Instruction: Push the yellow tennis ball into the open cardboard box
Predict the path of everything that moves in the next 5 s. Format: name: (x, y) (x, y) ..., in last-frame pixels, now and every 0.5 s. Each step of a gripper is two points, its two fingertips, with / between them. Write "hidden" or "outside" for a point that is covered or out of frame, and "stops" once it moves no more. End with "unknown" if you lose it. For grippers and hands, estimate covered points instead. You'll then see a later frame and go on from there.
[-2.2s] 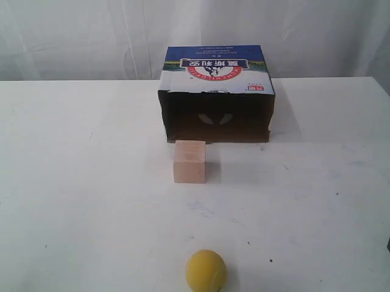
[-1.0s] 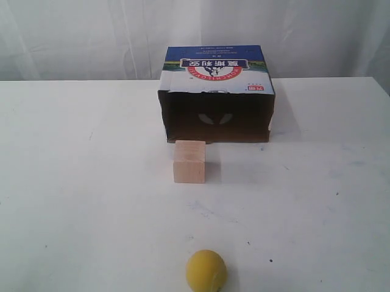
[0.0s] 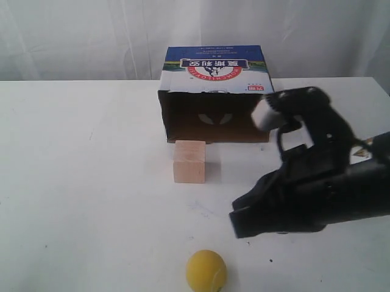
yellow tennis ball: (206, 271) (207, 273) (207, 274) (217, 268) (230, 257) (230, 246) (242, 240) (262, 233) (263, 225) (264, 214) (266, 198)
robot's right gripper: (236, 211)/(236, 211) (194, 253)/(194, 253) (194, 263)/(194, 263) (223, 234)/(223, 234) (232, 240)/(232, 240) (223, 234)/(223, 234) (249, 219)/(249, 219) (268, 214)/(268, 214) (262, 217)/(262, 217) (258, 200)/(258, 199) (263, 164)/(263, 164)

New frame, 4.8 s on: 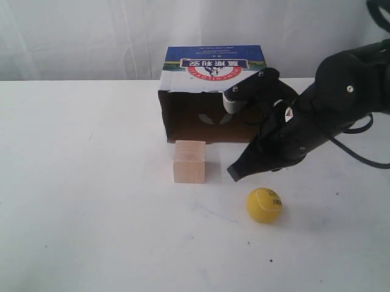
yellow tennis ball: (264, 205) (269, 187) (268, 183) (266, 178) (264, 173) (253, 168) (242, 163) (231, 156) (220, 120) (202, 97) (186, 101)
robot's right gripper: (253, 165)/(253, 165) (269, 171)/(269, 171) (266, 169)/(266, 169) (261, 140)/(261, 140) (274, 164)/(274, 164) (261, 154)/(261, 154) (254, 131)/(254, 131) (233, 166)/(233, 166) (232, 124)/(232, 124) (252, 166)/(252, 166) (256, 158)/(256, 158)

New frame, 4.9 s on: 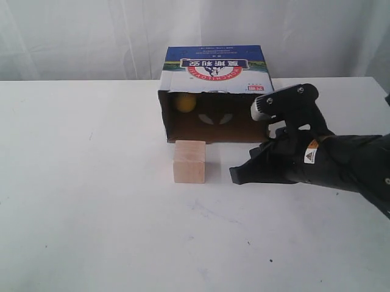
yellow tennis ball: (185, 101) (190, 103) (206, 92) (194, 91) (186, 89) (192, 90) (196, 90) (190, 89) (185, 89) (188, 89) (193, 90)
robot's right gripper: (253, 157)/(253, 156) (270, 160)/(270, 160) (309, 178)/(309, 178) (370, 214)/(370, 214) (384, 241)/(384, 241) (384, 242)/(384, 242) outside stops

